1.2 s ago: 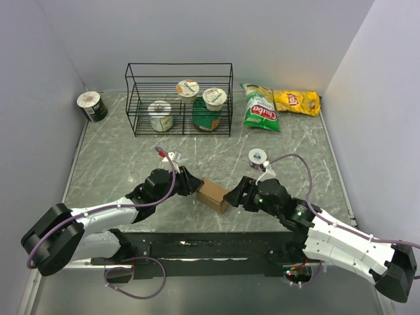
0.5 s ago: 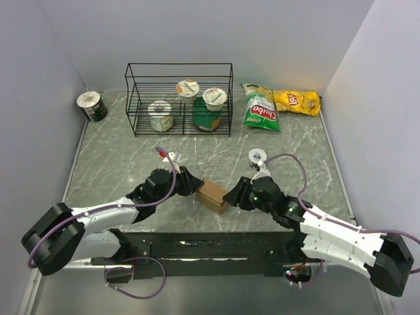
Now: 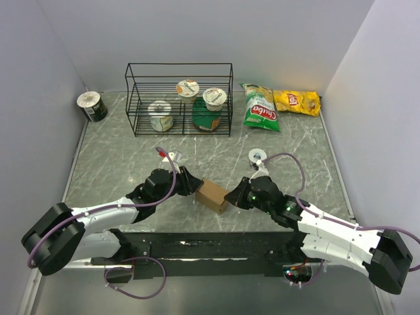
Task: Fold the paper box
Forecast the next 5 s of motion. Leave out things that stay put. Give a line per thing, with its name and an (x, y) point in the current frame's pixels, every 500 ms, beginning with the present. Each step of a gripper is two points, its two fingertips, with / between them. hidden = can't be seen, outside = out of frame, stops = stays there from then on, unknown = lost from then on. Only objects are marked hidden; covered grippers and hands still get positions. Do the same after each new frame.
brown cardboard box: (212, 196) (210, 196) (210, 197) (211, 197) (213, 197) (215, 199) (217, 202) (218, 204) (217, 201) (213, 186) (211, 178)
robot's left gripper: (199, 181)/(202, 181) (193, 182)/(204, 183) (189, 185)/(198, 186) (194, 189)/(197, 190) (197, 191)/(199, 191) (197, 197)/(200, 198) (199, 202)/(202, 203) (191, 221)/(201, 223) (195, 217)/(206, 224) (193, 195)/(203, 199) (190, 185)/(205, 191)
robot's right gripper: (226, 197)/(227, 198) (226, 195)/(226, 195) (227, 194)/(227, 194) (228, 193)/(228, 193) (229, 193)/(229, 193) (233, 197)/(233, 197) (233, 206)/(233, 206) (232, 223)/(246, 221) (226, 217)/(239, 212) (218, 200)/(229, 195) (212, 187)/(227, 179)

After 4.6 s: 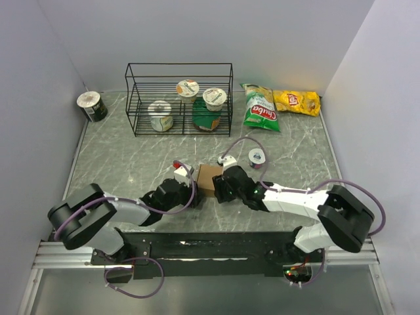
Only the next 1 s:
robot's left gripper: (195, 191)/(204, 195) (185, 179)/(202, 185) (138, 150)/(156, 145)
robot's right gripper: (215, 193)/(226, 189) (213, 180)/(229, 172) (253, 148)/(271, 148)

